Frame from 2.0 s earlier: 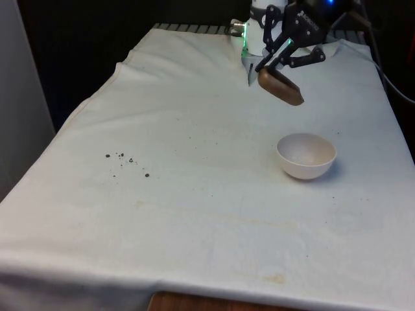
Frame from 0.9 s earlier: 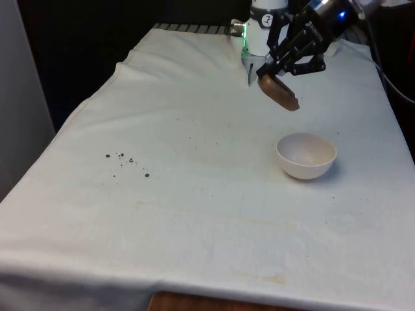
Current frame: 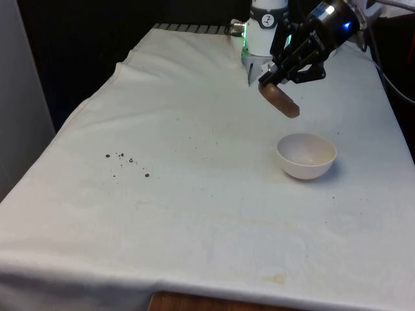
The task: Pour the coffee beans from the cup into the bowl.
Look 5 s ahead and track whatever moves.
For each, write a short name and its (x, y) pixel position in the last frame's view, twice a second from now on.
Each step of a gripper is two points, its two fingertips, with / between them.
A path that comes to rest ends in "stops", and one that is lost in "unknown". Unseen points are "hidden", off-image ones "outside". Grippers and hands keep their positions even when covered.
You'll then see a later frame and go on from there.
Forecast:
brown wooden cup: (279, 100) (281, 103) (292, 105) (304, 109) (306, 109) (307, 107) (302, 104) (301, 99) (307, 94) (313, 89) (318, 88)
black robot gripper: (259, 82)/(268, 86) (263, 86)/(270, 89) (275, 89)/(281, 93) (291, 94)/(295, 98) (297, 94)/(300, 99) (298, 93)/(301, 97) (294, 88)/(298, 93) (295, 82)/(298, 87) (303, 75)/(305, 80) (311, 69)/(313, 73) (317, 67)/(319, 71)

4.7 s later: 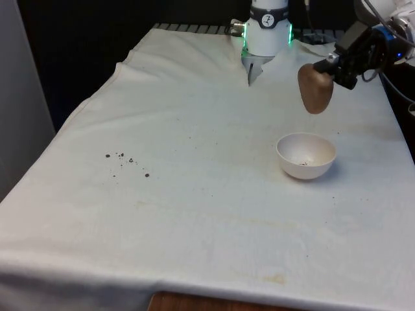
brown wooden cup: (316, 87) (320, 89) (320, 90) (318, 86) (318, 78) (319, 75) (311, 78) (298, 82) (287, 85) (277, 86) (266, 90)
black robot gripper: (314, 66)/(316, 71) (320, 67)/(321, 72) (322, 69)/(323, 73) (321, 63)/(321, 68) (323, 54)/(323, 60) (324, 51)/(323, 57) (315, 53)/(315, 59) (300, 57)/(301, 63) (287, 60)/(289, 66) (274, 61)/(277, 67) (262, 66)/(264, 71)

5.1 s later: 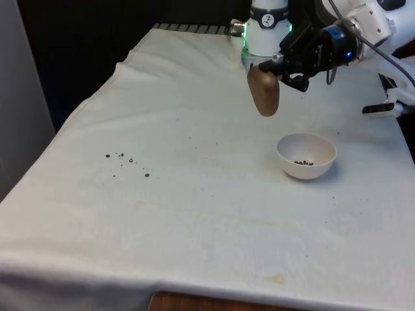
brown wooden cup: (264, 91) (254, 93) (247, 93) (244, 93) (243, 93) (243, 92) (241, 95) (245, 100) (251, 106) (257, 111) (262, 114)
black robot gripper: (259, 67)/(262, 73) (248, 71)/(252, 76) (239, 72)/(243, 77) (234, 73)/(238, 78) (232, 73)/(237, 78) (231, 74)/(237, 79) (228, 76)/(234, 82) (231, 82)/(237, 87) (235, 90)/(243, 94) (241, 97)/(249, 101) (244, 101)/(253, 105)

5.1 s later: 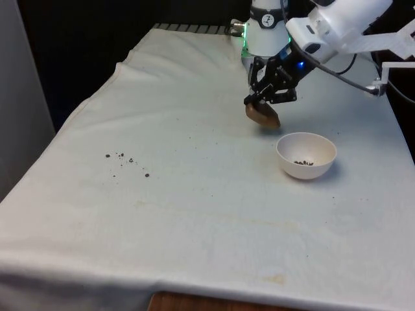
brown wooden cup: (263, 114) (263, 112) (265, 113) (267, 118) (267, 123) (262, 125) (256, 126) (250, 127) (248, 130) stops
black robot gripper: (245, 102)/(254, 106) (244, 102)/(254, 104) (245, 104)/(255, 106) (247, 110)/(257, 112) (246, 115)/(256, 117) (241, 119)/(251, 120) (235, 121)/(244, 121) (228, 121)/(239, 123) (218, 115)/(247, 125) (211, 103)/(249, 118) (207, 91)/(246, 108)

